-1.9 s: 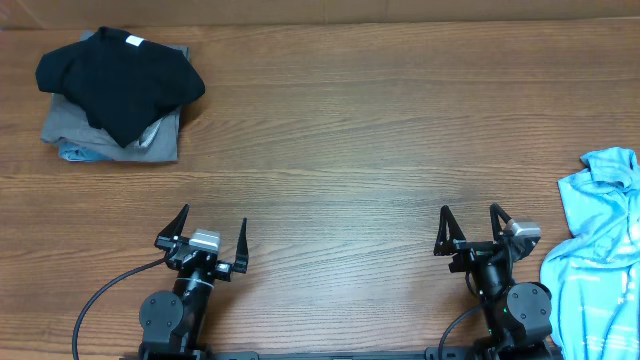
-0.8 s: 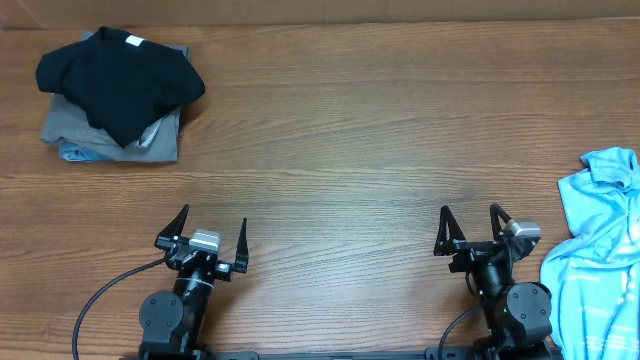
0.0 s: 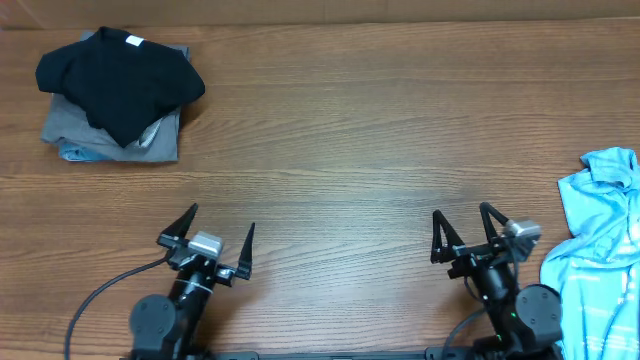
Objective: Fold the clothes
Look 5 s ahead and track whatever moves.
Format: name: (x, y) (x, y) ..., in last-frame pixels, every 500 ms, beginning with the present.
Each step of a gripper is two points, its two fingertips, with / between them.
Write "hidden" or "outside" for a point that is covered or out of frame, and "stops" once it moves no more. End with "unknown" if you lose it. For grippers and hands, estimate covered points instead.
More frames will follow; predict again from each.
light blue t-shirt: (605, 265) (605, 265) (605, 265) (605, 265) (605, 265) (590, 238) (524, 229) (487, 235) stops
robot's left gripper: (197, 205)/(251, 223) (177, 161)/(237, 177) (210, 140)/(262, 153) (216, 150)/(266, 161) (216, 152)/(266, 163) (216, 153)/(266, 164) (202, 139)/(257, 152) (209, 119)/(265, 137) (354, 112)/(390, 144) (396, 159)/(417, 182) (405, 173)/(411, 180)
robot's right gripper: (436, 213)/(480, 205) (446, 188)/(496, 196) (486, 137)/(528, 169) (579, 160)/(597, 195) (574, 171)/(586, 196) (563, 160)/(563, 160) (387, 128)/(404, 132) (435, 120)/(465, 136) (520, 118)/(549, 144) (518, 131)/(549, 158) (511, 137)/(543, 163)

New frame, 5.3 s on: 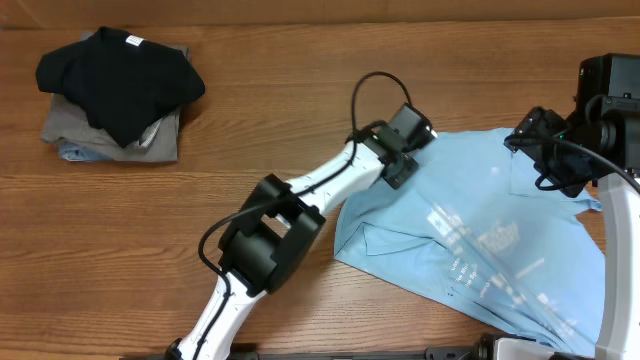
light blue t-shirt: (486, 233) (430, 203) (373, 174) (362, 168) (367, 169) (398, 168) (450, 157) (450, 157) (450, 157) (442, 159) (409, 167)
robot's left gripper: (392, 159)/(392, 159) (256, 108)/(257, 108) (243, 62)/(247, 62) (226, 34)/(237, 35) (226, 31)/(238, 32) (204, 16)/(214, 19) (162, 4)/(235, 33) (225, 79)/(269, 92) (269, 177)/(296, 183) (275, 195)/(276, 195) (209, 206)/(209, 206)
robot's right gripper: (512, 143)/(548, 171) (520, 170)/(553, 200) (516, 201)/(540, 232) (553, 228)/(567, 256) (558, 236)/(561, 243) outside outside (636, 93)/outside (592, 135)/(617, 187) (553, 172)/(576, 218) (520, 230)/(543, 276)

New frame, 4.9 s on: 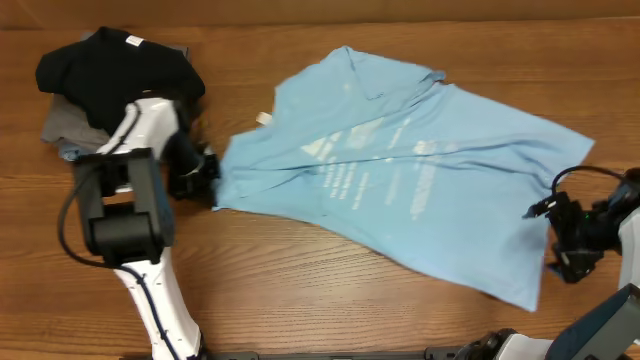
light blue t-shirt: (410, 167) (405, 167) (399, 168) (396, 168) (396, 168) (391, 167) (353, 160) (345, 159) (345, 160) (360, 171) (380, 182)
robot's left gripper: (219, 204)/(219, 204) (219, 206)/(225, 204) (213, 197)/(232, 192) (238, 83)/(270, 91) (267, 95)/(295, 106) (269, 110)/(269, 110) (193, 106)/(207, 101) (188, 64)/(210, 60) (155, 90)/(193, 85) (158, 138)/(194, 133) (203, 197)/(234, 191)
robot's right gripper: (525, 216)/(548, 261) (524, 291)/(524, 292) (556, 269)/(564, 290) (574, 162)/(583, 191) (535, 161)/(553, 187) (538, 158)/(563, 186) (524, 165)/(543, 186) (490, 217)/(517, 240) (479, 268)/(487, 277) (542, 278)/(544, 283) (546, 215)/(563, 247)

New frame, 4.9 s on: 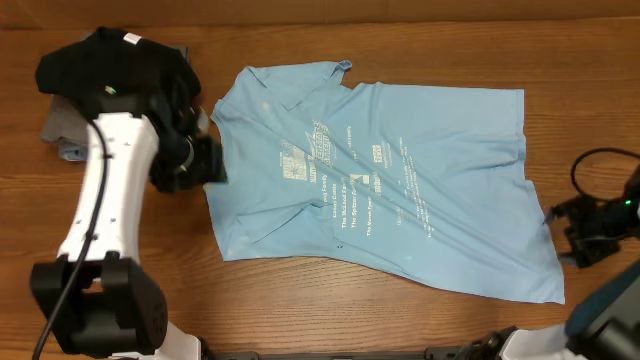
light blue t-shirt: (380, 182) (375, 185) (365, 191) (356, 195) (354, 194) (354, 194) (354, 194) (354, 194) (354, 194) (354, 194) (358, 189)
robot's left gripper: (194, 186)/(226, 179) (232, 248)/(257, 243) (218, 270)/(218, 270) (187, 272)/(187, 272) (195, 260)/(195, 260) (195, 259)/(195, 259) (195, 258)/(196, 257) (186, 260)/(214, 244) (151, 190)/(193, 174) (146, 189)/(191, 174) (160, 178)/(206, 168)
robot's right gripper: (543, 225)/(559, 256) (548, 198)/(563, 231) (547, 197)/(562, 230) (534, 191)/(554, 225) (510, 236)/(529, 273) (484, 281)/(495, 315) (484, 278)/(496, 316) (529, 175)/(539, 197) (497, 139)/(509, 155) (502, 137)/(505, 141) (507, 105)/(514, 116)

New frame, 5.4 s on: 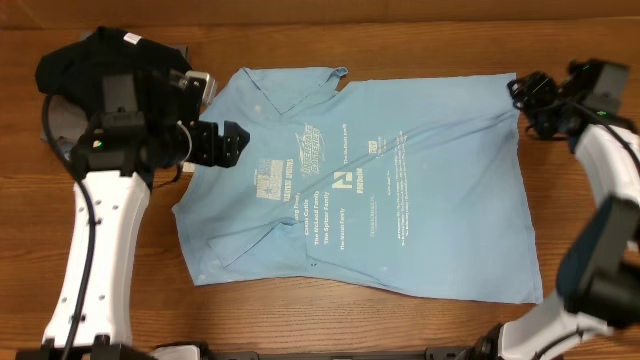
light blue t-shirt: (361, 185) (361, 185) (362, 178) (360, 174) (358, 169) stops
robot's left gripper: (203, 131)/(246, 138) (260, 147)/(272, 150) (275, 115)/(276, 115) (265, 111)/(280, 112) (234, 97)/(264, 100) (213, 147)/(240, 148) (162, 167)/(200, 162) (183, 234)/(219, 225) (165, 247)/(202, 231) stops
robot's right gripper: (510, 86)/(525, 106) (506, 103)/(527, 124) (470, 134)/(494, 153) (471, 152)/(473, 153) (460, 138)/(460, 138) (463, 120)/(475, 130) (507, 103)/(537, 125) (483, 194)/(516, 225) (497, 257)/(514, 288) (513, 266)/(525, 293) (510, 281)/(510, 282)

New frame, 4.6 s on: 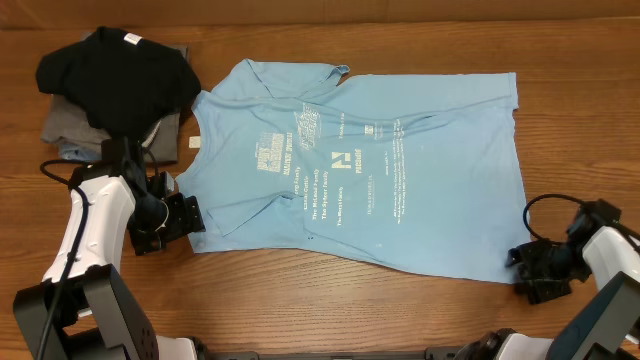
light blue t-shirt: (358, 167) (358, 167) (356, 164) (356, 164) (356, 164) (356, 164) (356, 164) (356, 163) (356, 160) (354, 148) (351, 143)
robot's left gripper: (167, 246)/(204, 229) (169, 245)/(205, 229) (206, 228)/(244, 223) (204, 247)/(242, 243) (205, 222)/(241, 219) (218, 227)/(231, 227) (221, 222)/(221, 222) (210, 197)/(210, 197) (203, 189)/(203, 189) (194, 151)/(194, 151) (192, 140)/(192, 140)
robot's right gripper: (508, 267)/(520, 293) (515, 275)/(515, 276) (514, 238)/(514, 238) (509, 232)/(509, 232) (509, 231)/(509, 231) (510, 229)/(510, 229) (510, 229)/(510, 229) (516, 243)/(516, 243) (510, 234)/(510, 234) (526, 192)/(526, 192) (511, 162)/(511, 162)

